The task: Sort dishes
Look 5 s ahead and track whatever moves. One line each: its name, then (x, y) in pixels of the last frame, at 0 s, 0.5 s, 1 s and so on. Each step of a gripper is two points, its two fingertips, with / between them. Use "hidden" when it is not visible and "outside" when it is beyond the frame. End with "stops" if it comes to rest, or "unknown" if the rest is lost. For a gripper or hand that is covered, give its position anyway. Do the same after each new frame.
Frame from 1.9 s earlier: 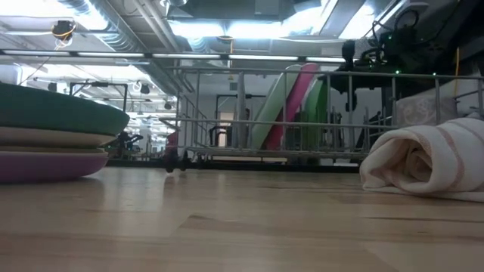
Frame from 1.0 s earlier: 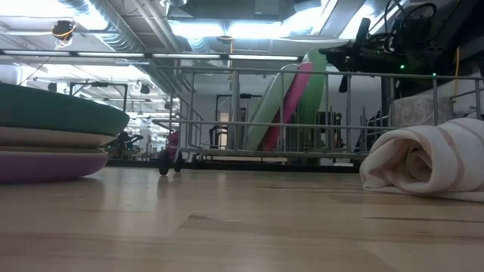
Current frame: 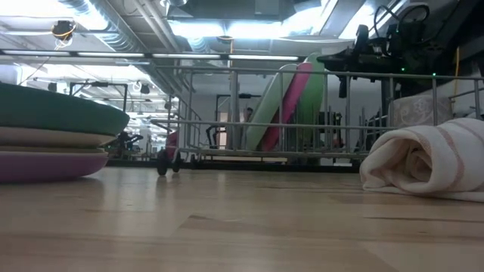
bright green plate: (311, 95) (310, 93) (307, 92) (304, 93) (302, 107) (304, 118) (306, 121) (308, 118) (314, 114) stops
robot's right gripper: (316, 59)/(316, 59) (316, 56)/(316, 57) (310, 52)/(310, 53) (309, 64)/(309, 64) (309, 76)/(309, 76) (310, 87)/(311, 90) (312, 93)/(315, 98) (313, 81)/(316, 89) (330, 72)/(334, 81) (323, 82)/(328, 90) (317, 83)/(319, 87)

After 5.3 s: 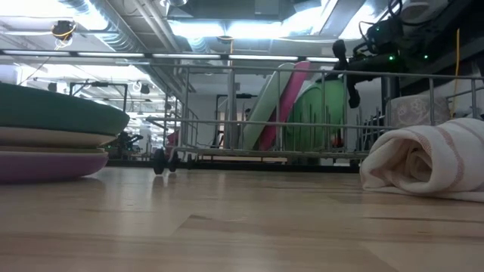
robot's left gripper: outside outside outside outside outside outside outside outside (103, 31)/(82, 3) (16, 55)/outside (8, 94)/outside
robot's right gripper: (317, 82)/(318, 84) (320, 79)/(320, 81) (316, 88)/(317, 91) (315, 86)/(318, 94) (316, 83)/(319, 94) (327, 81)/(330, 92) (340, 58)/(342, 69) (338, 14)/(336, 29) outside outside outside

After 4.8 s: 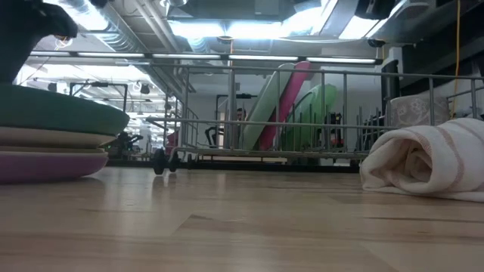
dark teal plate: (23, 108) (24, 110) (38, 109) (41, 83) (63, 46) (104, 11) (190, 5) (265, 0) (294, 0) (296, 0) (299, 0)
cream plate: (19, 136) (19, 137) (35, 137) (48, 136) stops
purple plate: (15, 166) (15, 166) (31, 167) (43, 168) stops
robot's left gripper: outside (32, 109)/outside (18, 121)/(12, 122) (5, 64)/(5, 64) outside outside outside outside outside outside outside

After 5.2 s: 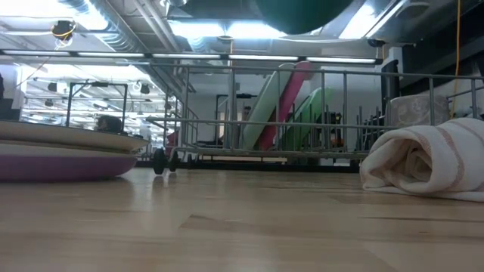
dark teal plate: (301, 0) (371, 0) (381, 12) (355, 25) (350, 32) (355, 41) (360, 48) (367, 55) (374, 63) (373, 67) (364, 64)
robot's right gripper: outside outside outside outside outside outside (374, 2)/(374, 3) outside (385, 6)/(385, 6) (386, 18)/(386, 19) (383, 18)/(383, 18)

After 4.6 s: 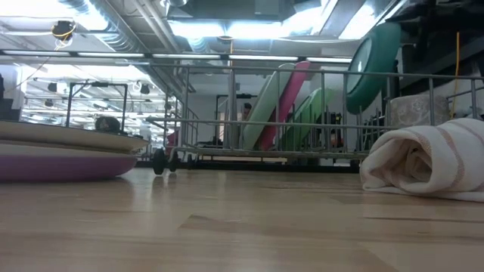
dark teal plate: (373, 68) (361, 63) (363, 57) (347, 88) (344, 97) (340, 88) (341, 99) (340, 103) stops
robot's left gripper: outside outside outside outside outside outside outside outside outside outside (217, 30)/(216, 21)
robot's right gripper: (386, 20)/(386, 21) (381, 18)/(381, 19) (385, 14)/(385, 15) (359, 49)/(359, 49) (352, 59)/(352, 59) (348, 46)/(348, 46) (345, 60)/(345, 60) (342, 63)/(342, 63) stops

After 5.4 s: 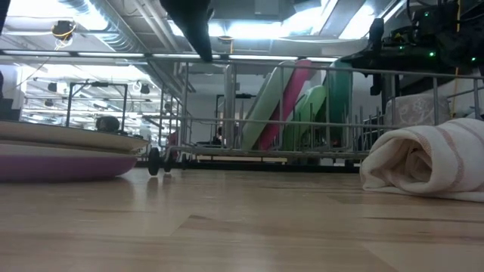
bright green plate: (304, 117) (302, 117) (299, 118) (298, 117) (295, 115) (297, 116) (295, 116) (292, 116) stops
dark teal plate: (337, 100) (337, 100) (335, 99) (330, 94) (326, 87) (327, 93) (326, 96) (324, 97) (325, 93) (319, 90) (318, 98)
wire dish rack: (323, 114) (321, 114) (310, 114) (310, 114) (310, 114) (310, 114) (306, 114) (299, 113) stops
pale green plate: (267, 105) (265, 105) (254, 105) (254, 105) (254, 105) (254, 105) (250, 105) (244, 105) stops
pink plate: (284, 105) (282, 105) (271, 105) (271, 105) (271, 105) (271, 105) (267, 105) (260, 104) stops
gray plate: (230, 107) (228, 107) (225, 107) (225, 107) (225, 107) (225, 107) (223, 107) (221, 107) stops
floral patterned mug: (418, 121) (416, 121) (407, 121) (407, 121) (407, 121) (407, 121) (401, 121) (392, 120) stops
robot's left gripper: (207, 63)/(206, 62) (185, 80)/(182, 82) (161, 79)/(160, 79) (161, 79)/(161, 79) (161, 79)/(160, 79) (161, 78)/(161, 78) (160, 78)/(160, 78) (148, 75)/(148, 76) stops
robot's right gripper: (340, 61)/(340, 61) (339, 61)/(339, 61) (340, 58)/(340, 58) (334, 62)/(334, 62) (330, 50)/(330, 50) (328, 63)/(328, 63) (327, 61)/(327, 61) (327, 64)/(327, 64) (328, 55)/(328, 56) (328, 45)/(328, 45) (322, 63)/(322, 63)

